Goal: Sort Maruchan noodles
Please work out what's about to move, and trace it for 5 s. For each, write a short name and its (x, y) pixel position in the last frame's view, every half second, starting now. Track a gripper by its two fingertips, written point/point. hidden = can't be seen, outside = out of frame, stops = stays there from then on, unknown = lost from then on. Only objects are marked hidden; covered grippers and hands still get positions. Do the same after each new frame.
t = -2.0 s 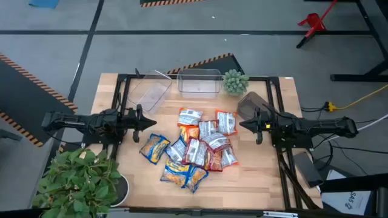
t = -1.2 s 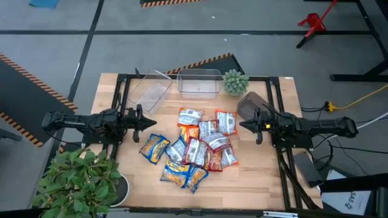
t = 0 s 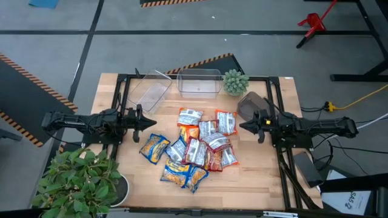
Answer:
dark red noodle packet, label side up: (216, 142) (216, 142) (216, 142) (216, 142) (216, 142) (216, 142) (216, 142) (217, 141) (219, 138) (228, 129) (245, 114)
robot's left gripper: (157, 123)/(157, 123) (151, 112)/(151, 112) (145, 104)/(145, 104) (139, 99)/(139, 99) (130, 95)/(130, 95) (139, 97)/(137, 101) (139, 93)/(138, 98) (139, 92)/(138, 97) (139, 92)/(138, 97) (139, 91)/(138, 96) (139, 86)/(138, 90)
robot's right gripper: (239, 125)/(239, 125) (240, 120)/(240, 120) (247, 106)/(246, 106) (256, 91)/(256, 84) (223, 115)/(225, 105) (221, 149)/(219, 137) (219, 152)/(218, 139) (217, 145)/(218, 134) (217, 143)/(218, 139) (233, 123)/(234, 120) (254, 113)/(256, 110)

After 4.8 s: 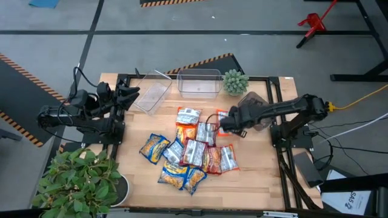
dark red noodle packet, label side up: (242, 115) (249, 113) (255, 111) stops
red noodle packet, picture side up: (212, 160) (212, 160) (212, 160) (212, 160) (212, 160) (212, 161) (212, 164) (211, 166) (213, 159) (235, 125) (252, 109)
robot's left gripper: (139, 88)/(138, 93) (138, 83)/(138, 87) (139, 83)/(139, 86) (142, 87)/(142, 91) (142, 87)/(142, 91) (142, 88)/(143, 92) (142, 88)/(143, 92) (142, 88)/(143, 92) (142, 87)/(143, 91) (141, 85)/(142, 89) (138, 80)/(140, 83)
robot's right gripper: (248, 117)/(250, 113) (254, 112)/(257, 109) (250, 110)/(258, 103) (222, 127)/(230, 118) (215, 150)/(222, 143) (211, 154)/(218, 148) (212, 159)/(217, 153) (216, 161)/(217, 160) (218, 154)/(219, 154) (243, 121)/(244, 121) (268, 108)/(268, 108)

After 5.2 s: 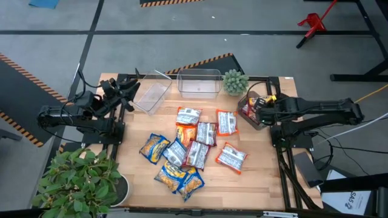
robot's right gripper: (267, 108)/(267, 108) (263, 106)/(269, 108) (260, 116)/(266, 116) (259, 114)/(266, 114) (246, 105)/(252, 105) (241, 108)/(247, 107) (236, 115)/(245, 113) (234, 121)/(244, 117) (241, 113)/(251, 109) (247, 118)/(257, 112) (252, 118)/(258, 115)

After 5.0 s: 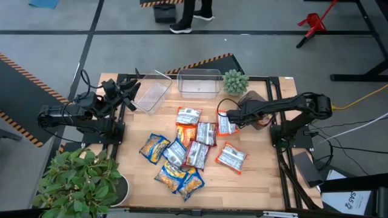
red noodle packet, picture side up: (258, 113) (256, 113) (253, 113) (252, 112) (251, 110) stops
robot's right gripper: (252, 118)/(258, 115) (251, 115)/(251, 115) (243, 104)/(243, 104) (240, 115)/(244, 113) (252, 122)/(257, 118) (257, 122)/(262, 119) (262, 109)/(267, 106) (248, 113)/(253, 110) (237, 143)/(242, 139) (230, 159)/(239, 152) (229, 162)/(236, 157)

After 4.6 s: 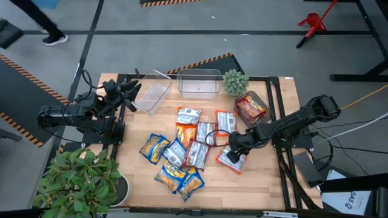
orange noodle packet, label side up: (232, 158) (228, 158) (224, 157) (217, 122) (209, 78) (207, 78) (205, 84) stops
robot's right gripper: (230, 159)/(239, 152) (230, 161)/(235, 157) (227, 160)/(227, 160) (210, 124)/(210, 123) (209, 77)/(209, 77) (207, 76)/(207, 76) (204, 76)/(208, 77) (226, 113)/(230, 109) (225, 125)/(236, 121) (225, 125)/(237, 124) (222, 125)/(227, 125)

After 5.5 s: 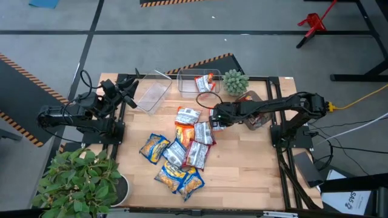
orange noodle packet, label side up: (219, 119) (206, 90) (195, 73) (193, 78) (192, 83) (192, 88) stops
dark red noodle packet, label side up: (204, 133) (204, 128) (204, 128) (204, 128) (204, 128) (204, 128) (204, 128) (204, 128) (205, 128) (206, 124) (207, 119)
robot's right gripper: (219, 123)/(219, 123) (209, 95)/(209, 95) (195, 78)/(195, 78) (191, 83)/(191, 83) (189, 84)/(193, 84) (190, 85)/(194, 86) (208, 112)/(214, 109) (206, 126)/(215, 121) (204, 128)/(211, 125) (206, 127)/(206, 127) (205, 117)/(205, 117)

